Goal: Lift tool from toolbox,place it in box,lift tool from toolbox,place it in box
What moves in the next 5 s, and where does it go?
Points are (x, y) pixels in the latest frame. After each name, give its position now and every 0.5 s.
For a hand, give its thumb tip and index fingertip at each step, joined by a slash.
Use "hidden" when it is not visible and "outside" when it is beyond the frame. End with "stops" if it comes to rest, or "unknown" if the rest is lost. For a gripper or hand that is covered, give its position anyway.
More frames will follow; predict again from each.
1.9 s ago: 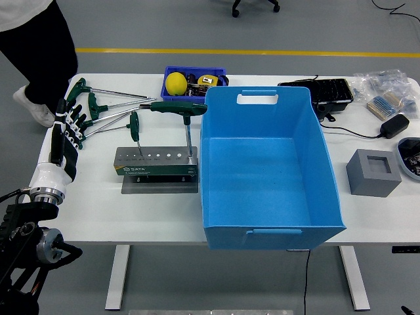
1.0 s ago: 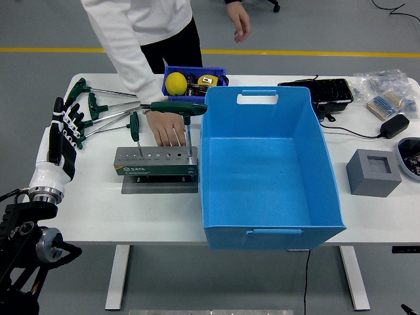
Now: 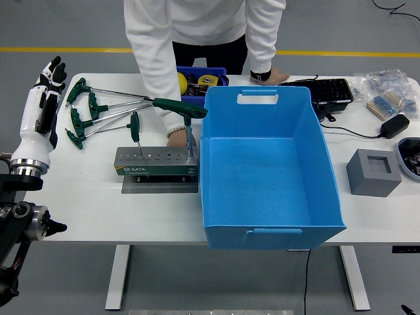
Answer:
large green T-handle hex key: (184, 121) (184, 121) (184, 121) (184, 121) (184, 121) (184, 121) (184, 121) (184, 121) (184, 119) (185, 115) (186, 106)
left robot hand: (62, 64)/(58, 58) (211, 131)/(196, 75) (207, 138)/(210, 82) (204, 135)/(199, 96) (201, 133)/(188, 102) (203, 129)/(184, 101) (205, 133)/(184, 106) (206, 131)/(184, 106) (207, 126)/(184, 102) (206, 122)/(184, 97) (199, 109)/(185, 86)
human hand on the left: (195, 150)/(188, 162) (194, 150)/(187, 162) (194, 150)/(187, 162) (194, 150)/(187, 162) (194, 150)/(187, 162) (194, 150)/(187, 162) (193, 150)/(186, 162) (192, 150)/(184, 162) (189, 150)/(182, 161) (183, 149)/(175, 158) (173, 142)/(161, 148)

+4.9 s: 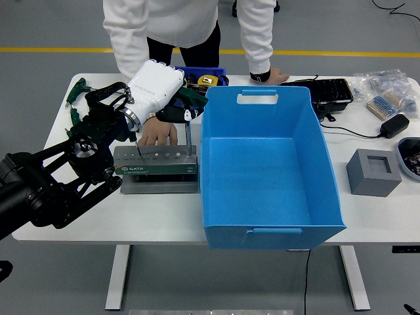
large green T-handle hex key: (186, 110) (189, 88) (190, 98) (185, 107) (182, 105) (196, 74) (258, 99) (277, 157) (265, 189) (240, 188) (239, 190)
small green T-handle hex key: (134, 135) (132, 132) (137, 134) (135, 143) (134, 148) (135, 148) (138, 147) (142, 146) (145, 145) stops
grey metal SATA tool rack: (157, 169) (161, 157) (157, 162) (152, 170) (155, 176) (159, 177) (162, 176) (166, 176) stops
large light blue plastic bin: (266, 171) (272, 171) (274, 171) (275, 171) (275, 171) (275, 171) (275, 171) (276, 173) (278, 177) (279, 182) (278, 182)
left robot hand: (199, 113)/(184, 91) (199, 91)/(188, 66) (201, 102)/(190, 76) (194, 112)/(184, 85) (192, 109)/(181, 82) (208, 80)/(195, 48) (270, 102)/(259, 66) (288, 163)/(282, 132) (301, 194)/(299, 164) (315, 180)/(316, 145) (264, 154)/(261, 118)
human hand on the left: (174, 146)/(161, 151) (171, 129)/(159, 137) (169, 139)/(172, 138) (164, 149)/(175, 144) (167, 156)/(177, 152) (166, 153)/(158, 155) (166, 150)/(155, 155) (170, 152)/(158, 157) stops
human hand on the right: (253, 79)/(270, 84) (253, 79)/(270, 84) (253, 79)/(270, 84) (253, 79)/(270, 84) (253, 79)/(270, 84) (253, 79)/(270, 84) (253, 79)/(270, 84) (253, 79)/(270, 84) (253, 79)/(270, 84) (253, 79)/(270, 84) (243, 67)/(255, 74)

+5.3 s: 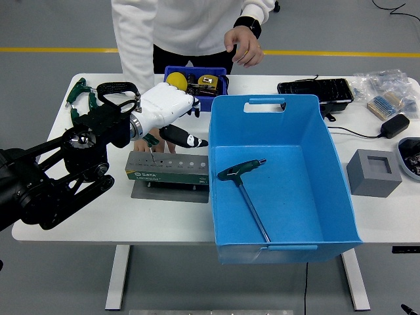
large green T-handle hex key: (244, 186) (240, 179) stops
small green T-handle hex key: (148, 144) (148, 144) (148, 144) (148, 145) (148, 145) (149, 145) (152, 140) (159, 127) (173, 109) (214, 107) (257, 153)
large light blue plastic bin: (278, 182) (273, 174) (273, 171) stops
left robot hand: (207, 143)/(198, 116) (180, 159)/(167, 138) (178, 164)/(161, 144) (174, 167)/(155, 150) (173, 167)/(154, 151) (175, 167)/(154, 150) (174, 163)/(157, 142) (176, 149)/(162, 126) (193, 123)/(171, 104) (240, 118)/(209, 100) (272, 179)/(252, 153)
human hand on the left: (173, 153)/(160, 157) (174, 152)/(159, 156) (174, 152)/(159, 156) (174, 152)/(159, 156) (172, 151)/(158, 156) (168, 139)/(158, 154) (135, 83)/(126, 93) (125, 44)/(119, 49) (127, 42)/(124, 47) (116, 21)/(116, 26) (104, 7)/(99, 11)
human hand on the right: (228, 51)/(234, 60) (222, 89)/(229, 100) (221, 87)/(228, 99) (221, 87)/(228, 98) (221, 86)/(227, 98) (219, 85)/(227, 98) (219, 84)/(228, 99) (220, 83)/(228, 98) (220, 82)/(229, 96) (209, 67)/(217, 78) (176, 38)/(181, 45)

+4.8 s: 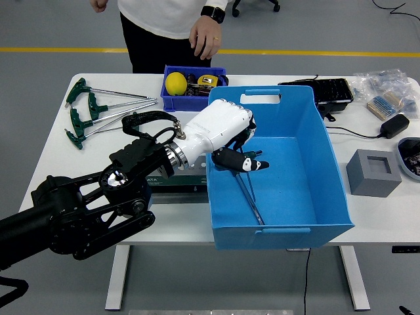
small green T-handle hex key: (243, 154) (277, 152) (246, 202) (243, 207) stops
left robot hand: (268, 165)/(238, 146) (278, 199)/(274, 165) (261, 181)/(257, 141) (205, 129)/(192, 97) (94, 113)/(89, 111) (86, 113)/(106, 118) (73, 109)/(97, 114) (69, 107)/(93, 112) (69, 107)/(93, 113) (70, 109)/(93, 115) (70, 111)/(95, 117)
human hand on the right: (192, 47)/(196, 55) (151, 26)/(159, 31) (60, 45)/(68, 51) outside outside outside outside outside outside outside outside

